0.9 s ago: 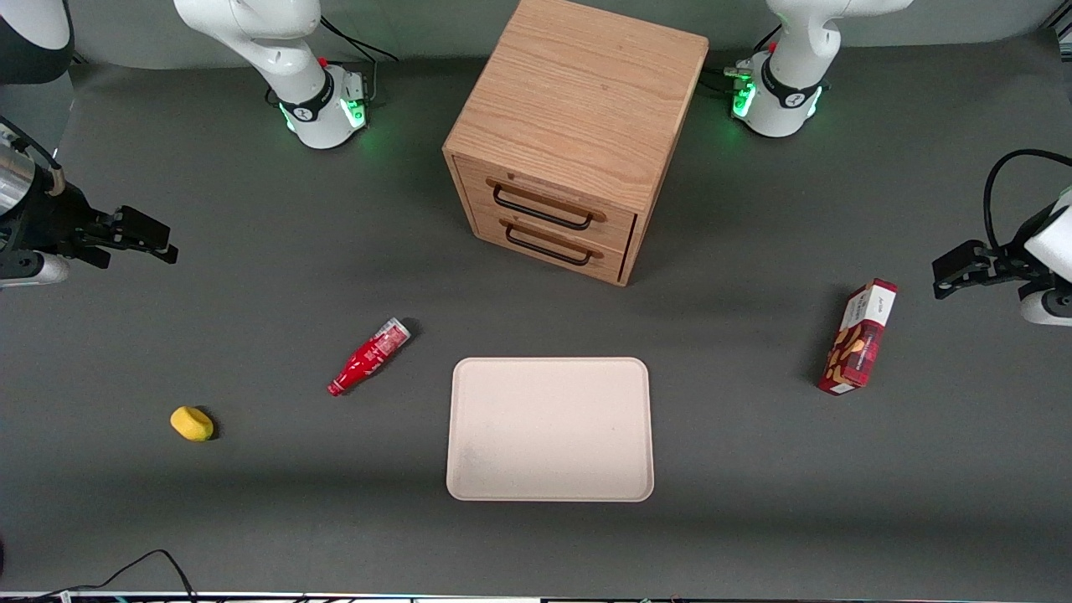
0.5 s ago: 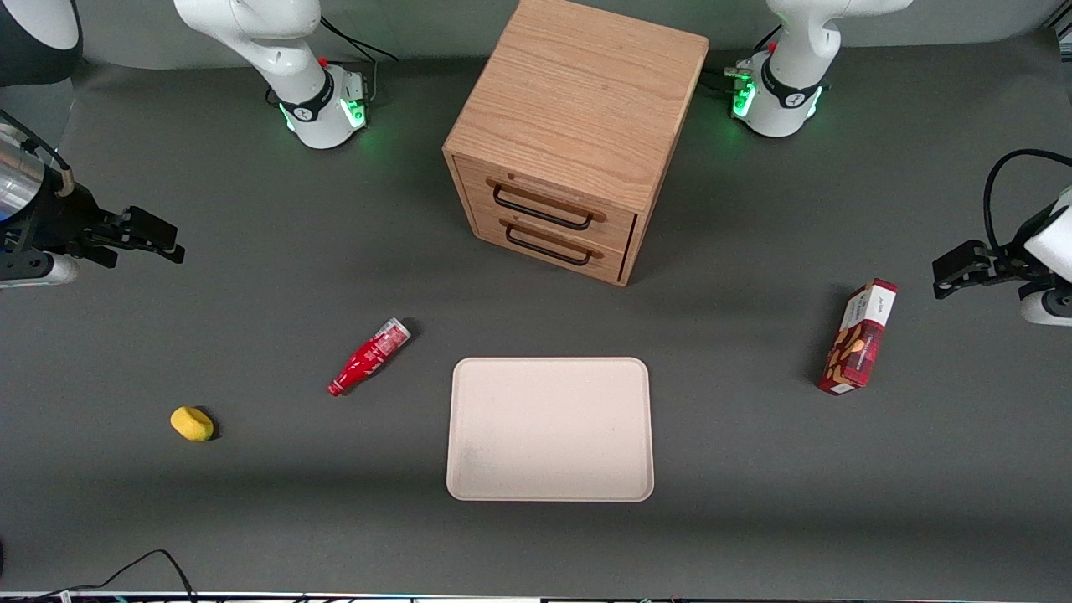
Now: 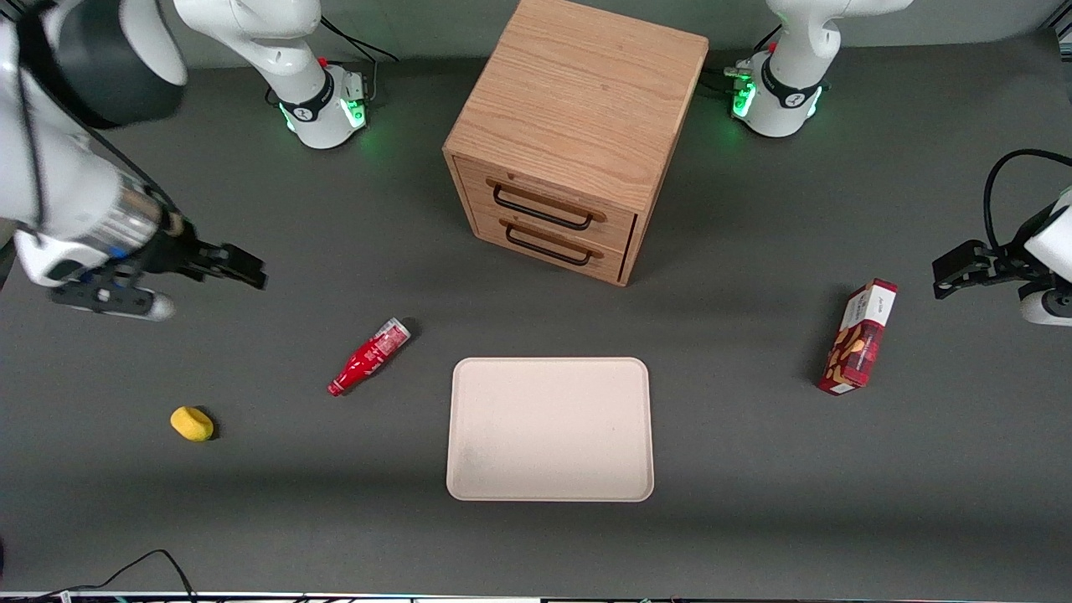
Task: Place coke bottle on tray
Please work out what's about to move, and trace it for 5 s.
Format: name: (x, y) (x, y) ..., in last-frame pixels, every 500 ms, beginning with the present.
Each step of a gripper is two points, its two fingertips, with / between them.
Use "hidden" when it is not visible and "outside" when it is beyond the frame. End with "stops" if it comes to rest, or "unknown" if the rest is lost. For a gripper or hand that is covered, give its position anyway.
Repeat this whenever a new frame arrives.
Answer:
red coke bottle: (370, 355) (370, 355) (370, 355) (370, 355) (370, 355) (371, 357) (378, 380) (387, 410) (404, 432) (439, 429) (467, 427)
gripper: (209, 277)/(264, 284) (309, 308)/(349, 337) (355, 328)/(387, 357) (362, 329)/(392, 358) (362, 336)/(388, 361) (370, 345)/(386, 362) (360, 358)/(378, 375) (332, 385)/(359, 397) (401, 424)/(429, 427) (432, 417)/(457, 418) (456, 418)/(482, 415)

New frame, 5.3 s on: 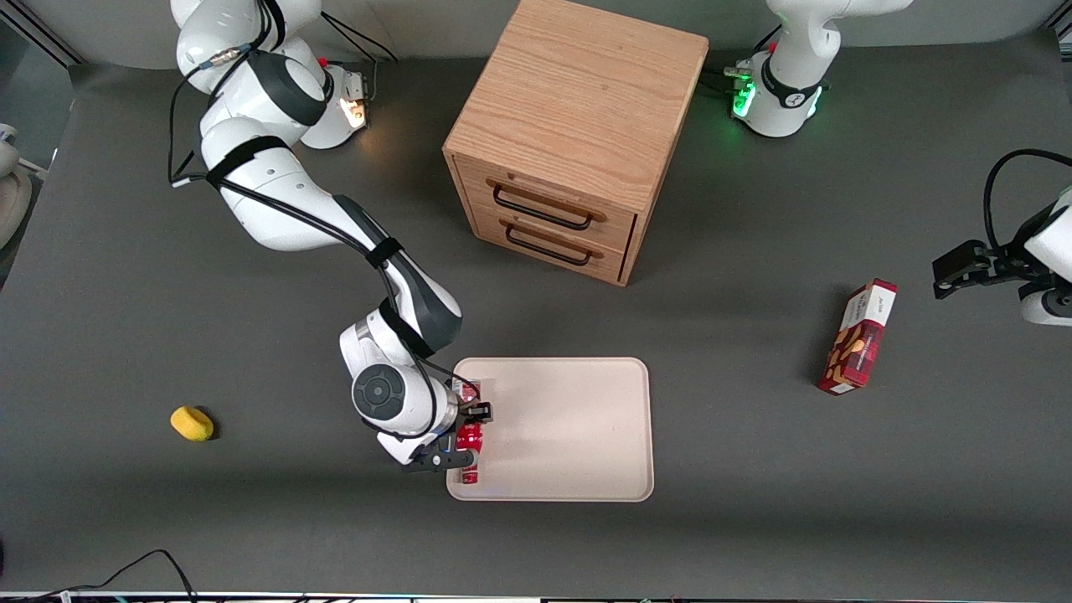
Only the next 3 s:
gripper: (457, 422)/(485, 419) (453, 422)/(497, 416) (455, 424)/(499, 419) (450, 429)/(493, 424) (444, 433)/(490, 428) (343, 424)/(397, 422) (199, 335)/(257, 339)

